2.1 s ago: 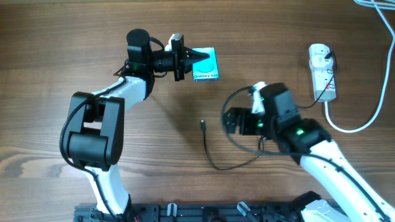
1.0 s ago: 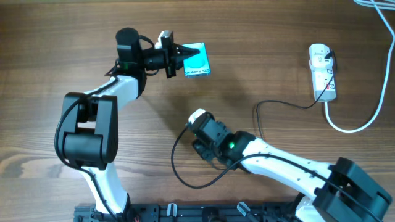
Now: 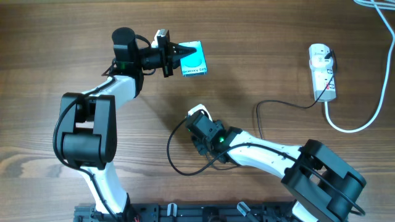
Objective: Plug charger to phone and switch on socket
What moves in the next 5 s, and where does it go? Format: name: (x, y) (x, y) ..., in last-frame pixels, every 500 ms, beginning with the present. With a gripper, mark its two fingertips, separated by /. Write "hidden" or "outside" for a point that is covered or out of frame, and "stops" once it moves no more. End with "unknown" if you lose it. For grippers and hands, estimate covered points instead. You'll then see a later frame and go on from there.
blue-screen Galaxy phone: (193, 59) (193, 59) (194, 60) (197, 61) (189, 58) (181, 56) stops
robot's left gripper: (195, 52)/(195, 52) (195, 53)/(195, 52) (195, 53)/(195, 52) (202, 55)/(202, 55) (190, 50)/(190, 49) (184, 48)/(184, 48) stops
robot's right gripper: (202, 133)/(204, 132) (204, 132)/(204, 132) (215, 117)/(215, 117) (212, 118)/(221, 115) (196, 131)/(218, 117) (195, 122)/(213, 112) (197, 121)/(212, 113) (193, 121)/(212, 110) (189, 122)/(213, 109) (189, 123)/(208, 112) (193, 120)/(205, 114)

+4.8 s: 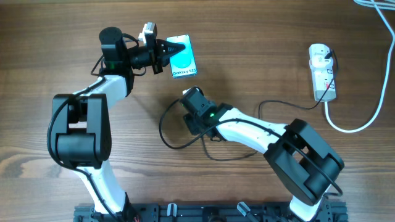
blue-screen Galaxy phone: (181, 56) (181, 56) (181, 56) (181, 56) (181, 56) (189, 59) (199, 64) (211, 69) stops
robot's left gripper: (184, 49)/(184, 49) (184, 49)/(184, 49) (184, 49)/(184, 49) (184, 49)/(184, 49) (184, 49)/(184, 49) (187, 50)/(187, 50) (208, 59)/(208, 59) (217, 63)/(217, 62) stops
robot's right gripper: (191, 121)/(205, 113) (195, 121)/(207, 115) (200, 121)/(205, 119) (202, 121)/(203, 120) (210, 122)/(210, 121) (211, 112)/(212, 112) (220, 113)/(220, 113) (220, 119)/(221, 119) (221, 116)/(221, 116) (222, 110)/(222, 110) (222, 109)/(222, 109)

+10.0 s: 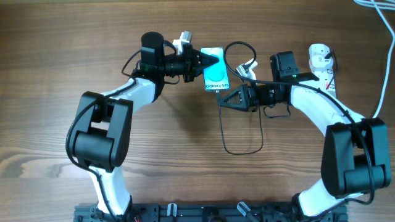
robot's right gripper: (219, 103)/(220, 103) (219, 103)/(220, 103) (220, 103)/(220, 103) (219, 102)/(219, 102) (218, 101)/(218, 101) (218, 101)/(218, 101) (219, 100)/(219, 100) (219, 100)/(219, 100) (219, 97)/(219, 97) (219, 97)/(219, 97) (218, 94)/(218, 94)

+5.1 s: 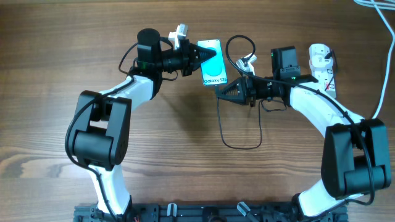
blue-screen Galaxy phone: (212, 62) (212, 62) (211, 62) (221, 75) (213, 88) (205, 95) (200, 96) (197, 97) stops
black charger cable: (260, 116) (260, 116) (260, 115) (256, 121) (257, 125) stops
robot's left gripper: (216, 55)/(216, 55) (215, 55)/(215, 55) (215, 55)/(215, 54) (225, 68)/(226, 68) (216, 82)/(216, 81) (205, 90)/(205, 90) (199, 89)/(200, 88) (189, 91)/(201, 86) (172, 95)/(191, 87) (154, 103)/(176, 90) (151, 88)/(177, 78)
robot's right gripper: (218, 94)/(218, 94) (218, 92)/(218, 93) (218, 91)/(218, 91) (230, 93)/(236, 100) (251, 91)/(268, 90) (252, 96)/(271, 94) (252, 98)/(271, 97) (252, 99)/(271, 99) (253, 99)/(272, 99) (275, 79)/(300, 84) (320, 68)/(341, 85)

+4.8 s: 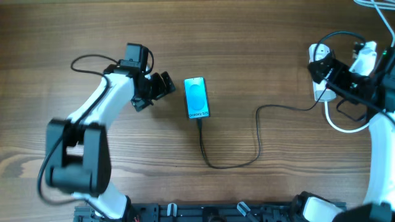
robot's left gripper: (150, 103)/(173, 89) (169, 85)/(198, 85) (178, 88)/(208, 91) stops
robot's right gripper: (310, 66)/(334, 79) (339, 67)/(356, 87) (346, 65)/(355, 81) (347, 73)/(347, 73) (339, 75)/(339, 75) (330, 71)/(330, 71) (334, 69)/(334, 69) (336, 68)/(336, 68) (334, 70)/(334, 70) (331, 69)/(331, 69) (328, 71)/(328, 71)

